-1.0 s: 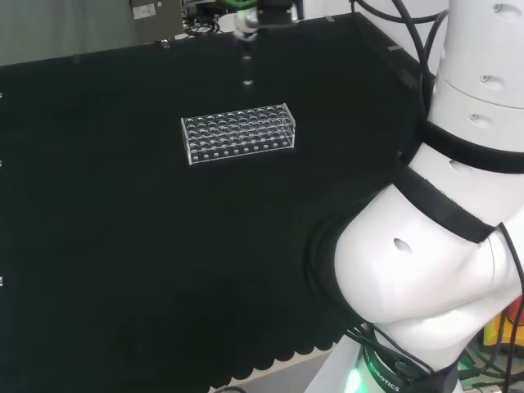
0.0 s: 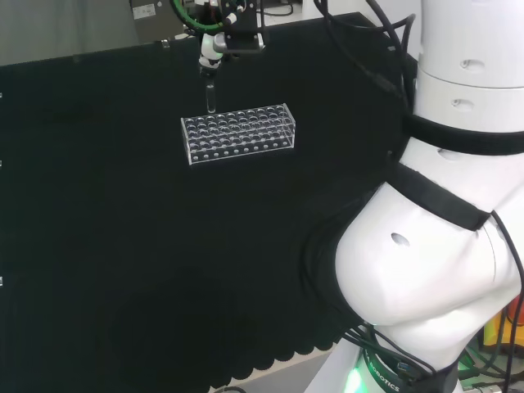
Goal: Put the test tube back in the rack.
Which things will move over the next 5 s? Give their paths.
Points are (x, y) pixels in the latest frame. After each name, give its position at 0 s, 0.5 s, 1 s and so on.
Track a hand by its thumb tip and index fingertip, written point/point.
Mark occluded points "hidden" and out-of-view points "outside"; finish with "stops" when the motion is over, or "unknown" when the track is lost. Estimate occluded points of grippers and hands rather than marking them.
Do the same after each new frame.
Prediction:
clear test tube: (210, 88) (209, 96) (215, 99) (218, 102) (215, 104) (211, 106) (210, 106) stops
robot hand: (208, 75)/(213, 70) (206, 82)/(211, 76) (211, 88)/(217, 81) (215, 89)/(220, 82) (211, 91)/(217, 84) (205, 93)/(212, 86) (203, 93)/(210, 87) (204, 93)/(211, 86) (205, 94)/(211, 87) stops

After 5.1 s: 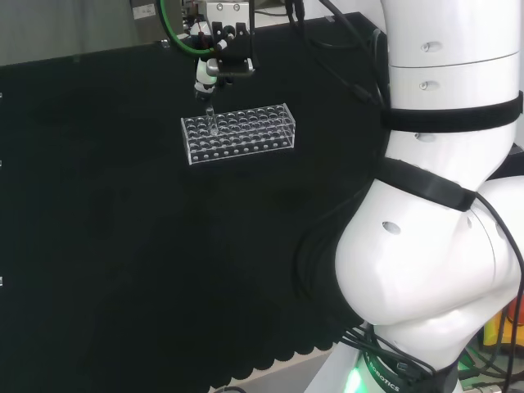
clear test tube: (210, 111) (211, 109) (212, 109) (214, 113) (218, 118) (218, 120) (218, 126) (217, 133) (215, 139) stops
robot hand: (204, 97)/(210, 91) (206, 97)/(212, 90) (207, 97)/(214, 91) (210, 102)/(216, 95) (214, 107)/(220, 100) (215, 109)/(222, 102) (214, 115)/(221, 108) (212, 122)/(219, 115) (210, 129)/(218, 122) (205, 127)/(220, 119) (195, 123)/(224, 112)

